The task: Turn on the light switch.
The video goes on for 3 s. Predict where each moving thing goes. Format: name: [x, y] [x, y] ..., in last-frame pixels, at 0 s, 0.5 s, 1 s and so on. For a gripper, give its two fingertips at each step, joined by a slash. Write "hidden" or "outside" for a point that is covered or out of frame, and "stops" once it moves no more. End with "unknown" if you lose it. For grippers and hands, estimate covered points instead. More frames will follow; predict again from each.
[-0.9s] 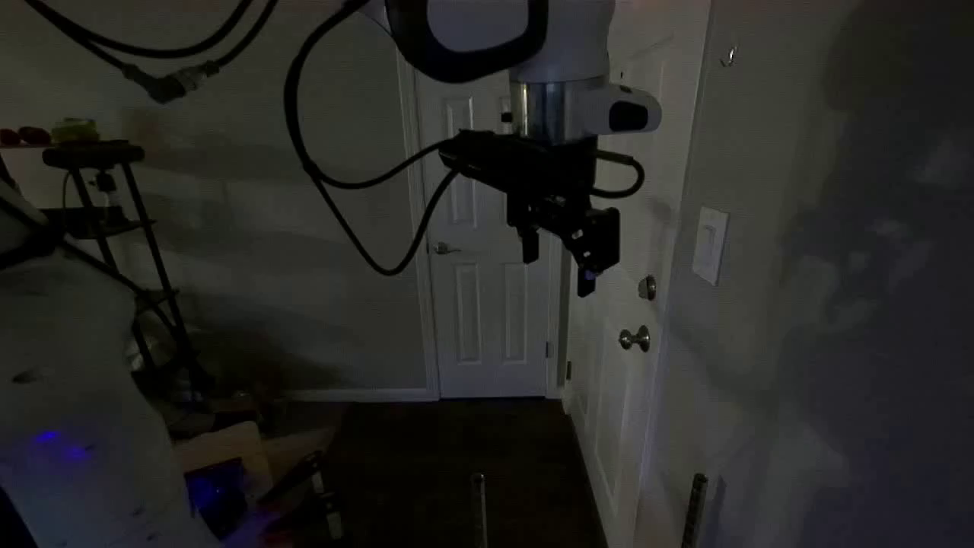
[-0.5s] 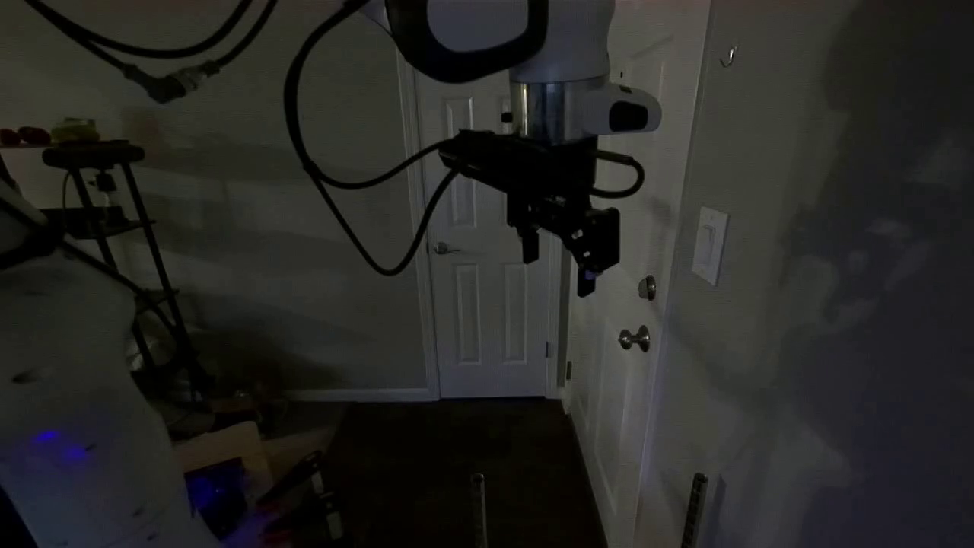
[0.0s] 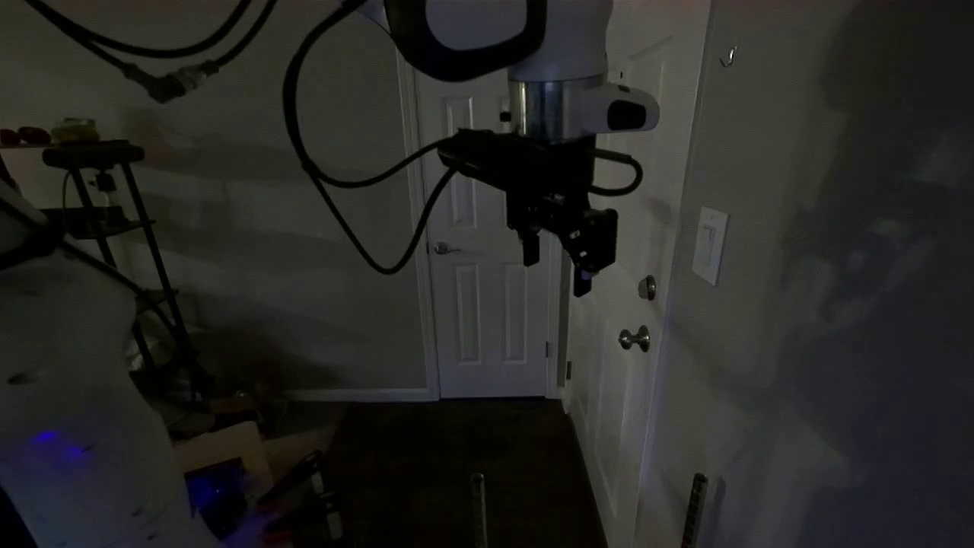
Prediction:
black two-finger gripper: [531, 263]/[580, 294] [530, 299]/[553, 315] [557, 304]/[573, 315] [586, 308]/[596, 313] [618, 309]/[622, 311] [650, 289]/[654, 291] [664, 263]/[668, 265]

